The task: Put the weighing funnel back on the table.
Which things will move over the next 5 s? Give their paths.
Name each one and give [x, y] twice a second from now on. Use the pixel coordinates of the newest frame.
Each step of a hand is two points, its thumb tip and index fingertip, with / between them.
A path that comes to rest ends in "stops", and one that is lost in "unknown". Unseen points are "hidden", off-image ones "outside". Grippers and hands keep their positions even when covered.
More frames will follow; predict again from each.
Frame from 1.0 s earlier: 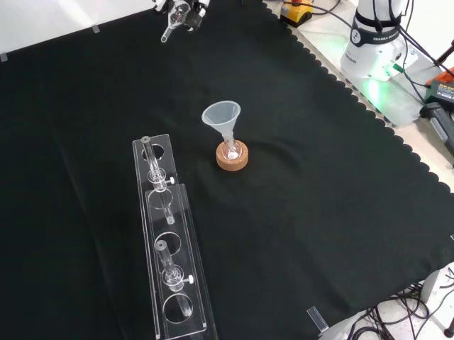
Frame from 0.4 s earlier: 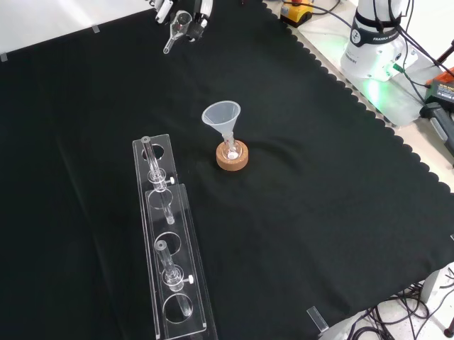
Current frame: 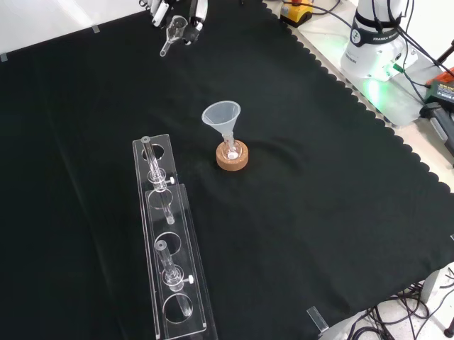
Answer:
glass weighing funnel: [174, 33] [172, 47] [169, 52] [168, 68] [170, 78] [172, 87] [172, 94] [172, 102] [174, 108] [177, 111] [179, 112]
five-fingered robot hand: [187, 39]/[169, 28] [184, 52]/[166, 40] [180, 58]/[164, 45] [179, 73]/[163, 62] [181, 82]/[165, 72] [183, 91]/[167, 81] [182, 98]/[167, 88] [182, 105]/[166, 96] [184, 110]/[168, 102] [186, 109]/[166, 103] [188, 105]/[159, 103]

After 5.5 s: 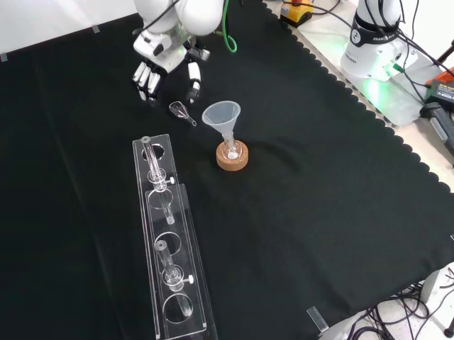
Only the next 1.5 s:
five-fingered robot hand: [190, 100]/[152, 103] [195, 72]/[151, 74] [209, 55]/[162, 59] [214, 57]/[165, 62]

